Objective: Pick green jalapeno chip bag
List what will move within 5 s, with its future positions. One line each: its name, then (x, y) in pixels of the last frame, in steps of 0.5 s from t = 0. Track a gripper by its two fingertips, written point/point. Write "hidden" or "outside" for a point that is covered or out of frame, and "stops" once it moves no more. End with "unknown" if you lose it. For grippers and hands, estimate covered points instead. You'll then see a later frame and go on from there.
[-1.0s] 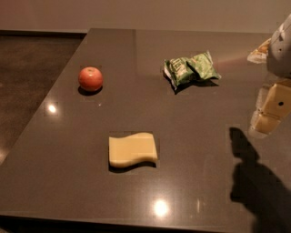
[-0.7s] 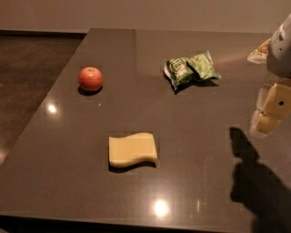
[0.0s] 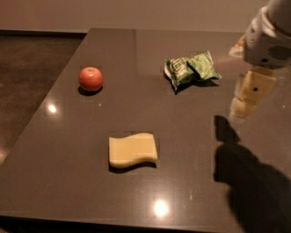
green jalapeno chip bag: (191, 70) (191, 70) (191, 70) (191, 70) (191, 70) (191, 70) (191, 70) (190, 71) (187, 73) (178, 68) (170, 57)
robot gripper: (236, 120)/(231, 53) (213, 101)/(216, 46) (201, 88)/(211, 44) (197, 82)/(206, 39) (197, 80)/(203, 36) (195, 84)/(197, 42) (193, 88)/(191, 47) (189, 86)/(187, 58) (186, 81)/(183, 66) (179, 69)/(177, 59) (173, 56)/(171, 46)

